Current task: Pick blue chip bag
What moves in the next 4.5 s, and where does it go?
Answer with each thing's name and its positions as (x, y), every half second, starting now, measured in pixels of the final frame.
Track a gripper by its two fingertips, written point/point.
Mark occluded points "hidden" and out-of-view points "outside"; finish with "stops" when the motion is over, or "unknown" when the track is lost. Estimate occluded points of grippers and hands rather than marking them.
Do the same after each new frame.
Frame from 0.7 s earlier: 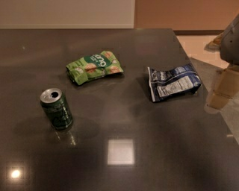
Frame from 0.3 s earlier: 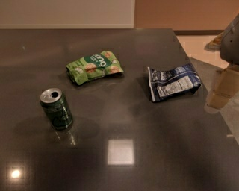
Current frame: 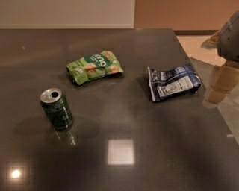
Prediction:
blue chip bag: (174, 82) (174, 82) (174, 82) (174, 82) (174, 82) (174, 82) (174, 78) (174, 73) (168, 59) (162, 41)
robot gripper: (202, 46)/(209, 106) (196, 47)/(203, 100) (190, 48)/(196, 96) (184, 55)/(191, 97) (181, 60)/(189, 98) (180, 66)/(185, 92) (180, 66)/(184, 84) (181, 63)/(184, 74) (177, 50)/(180, 60) (172, 33)/(175, 43)

